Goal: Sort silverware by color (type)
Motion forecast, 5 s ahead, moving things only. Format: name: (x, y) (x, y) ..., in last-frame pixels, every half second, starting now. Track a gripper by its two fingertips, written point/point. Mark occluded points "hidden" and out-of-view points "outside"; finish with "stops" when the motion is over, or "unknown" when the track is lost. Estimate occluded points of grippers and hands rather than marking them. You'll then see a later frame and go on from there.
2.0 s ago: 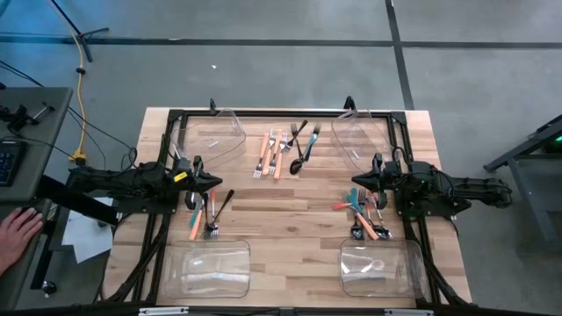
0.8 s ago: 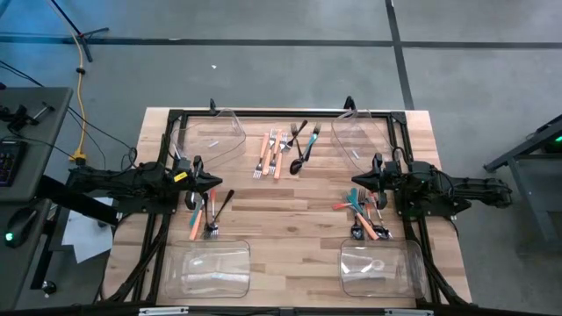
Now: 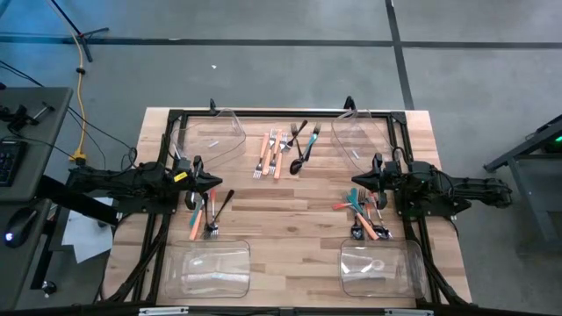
robot's left gripper: (222, 181)/(222, 182) (222, 181)/(222, 181) (222, 181)/(222, 181) (222, 181)/(222, 181) (222, 181)/(222, 181) (216, 174)/(216, 174) (204, 152)/(204, 152) (224, 145)/(224, 145) stops
robot's right gripper: (351, 179)/(351, 179) (351, 179)/(351, 179) (351, 179)/(351, 179) (357, 167)/(357, 167) (375, 140)/(375, 140) (393, 122)/(393, 122) (352, 124)/(352, 124) (326, 140)/(329, 130) (315, 158)/(312, 148) (304, 159)/(302, 149) (304, 157)/(302, 148)

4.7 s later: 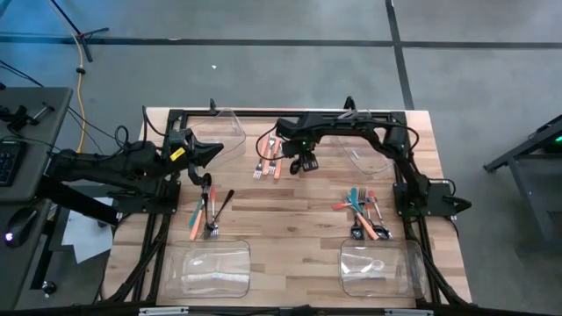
teal-handled spoon: (304, 155) (304, 155) (303, 155) (305, 154) (297, 143) (297, 151) (312, 164) (312, 161) (304, 159) (295, 158) (292, 158)
robot's left gripper: (224, 145)/(224, 145) (224, 145)/(224, 145) (224, 145)/(224, 145) (224, 145)/(224, 145) (224, 145)/(224, 145) (223, 145)/(223, 145) (227, 145)/(227, 145) (251, 153)/(251, 153) (263, 155)/(263, 159) (288, 163)/(290, 174) (295, 163)/(297, 172)
robot's right gripper: (305, 160)/(303, 150) (304, 156)/(303, 149) (303, 157)/(302, 151) (303, 155)/(303, 154) (294, 143)/(294, 143) (295, 152)/(295, 152) (314, 167)/(314, 167) (309, 160)/(309, 160) (308, 161)/(308, 161) (292, 158)/(292, 158) (290, 159)/(290, 159)

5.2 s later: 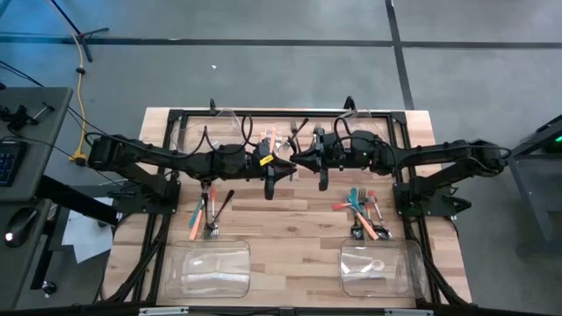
teal-handled spoon: (292, 158) (292, 158) (289, 148) (266, 145) (243, 141) (235, 129) (221, 113) (215, 120) (212, 134) (213, 142) (216, 145)
robot's left gripper: (296, 166)/(297, 168) (296, 165)/(296, 165) (293, 156)/(293, 157) (275, 152)/(275, 153) (249, 150)/(249, 150) (242, 140)/(242, 141) (215, 122)/(215, 122) (210, 134)/(211, 134) (201, 145)/(202, 146) (204, 149)/(204, 150) (206, 153)/(207, 154)
robot's right gripper: (290, 159)/(290, 159) (290, 161)/(290, 159) (296, 163)/(297, 151) (322, 162)/(324, 150) (327, 163)/(327, 152) (327, 162)/(327, 150) (327, 162)/(327, 151) (327, 158)/(327, 151) (322, 157)/(322, 157) stops

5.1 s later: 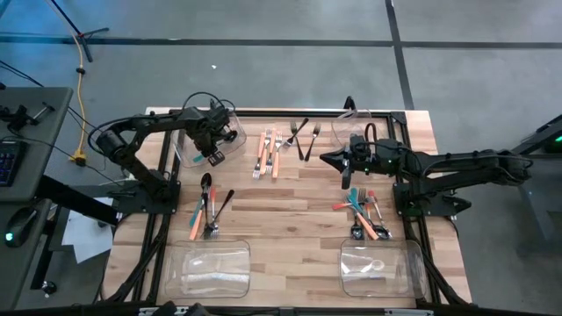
robot's left gripper: (206, 153)/(207, 155) (208, 146)/(212, 151) (219, 114)/(224, 119) (211, 95)/(215, 102) (229, 133)/(229, 140) (240, 153)/(240, 158) (239, 156)/(239, 156) stops
robot's right gripper: (320, 156)/(320, 156) (320, 156)/(320, 156) (320, 156)/(320, 156) (320, 157)/(320, 157) (319, 156)/(319, 156) (318, 157)/(318, 157) (317, 157)/(317, 157) (317, 157)/(317, 157) (319, 171)/(320, 163) (336, 178)/(339, 167) (366, 217)/(375, 209)

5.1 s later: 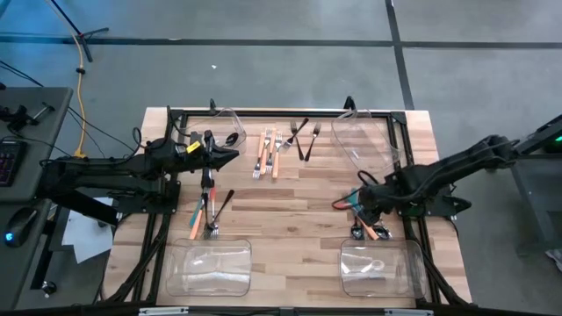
peach-handled fork: (362, 219) (362, 219) (362, 219) (360, 217) (360, 217) (360, 217) (358, 216) (353, 216) stops
robot's right gripper: (367, 218)/(377, 211) (364, 219)/(375, 214) (365, 219)/(373, 215) (364, 218)/(371, 214) (367, 217)/(374, 214) (367, 217)/(374, 214) (369, 217)/(370, 217) (368, 217)/(369, 216) (365, 216)/(366, 215) stops

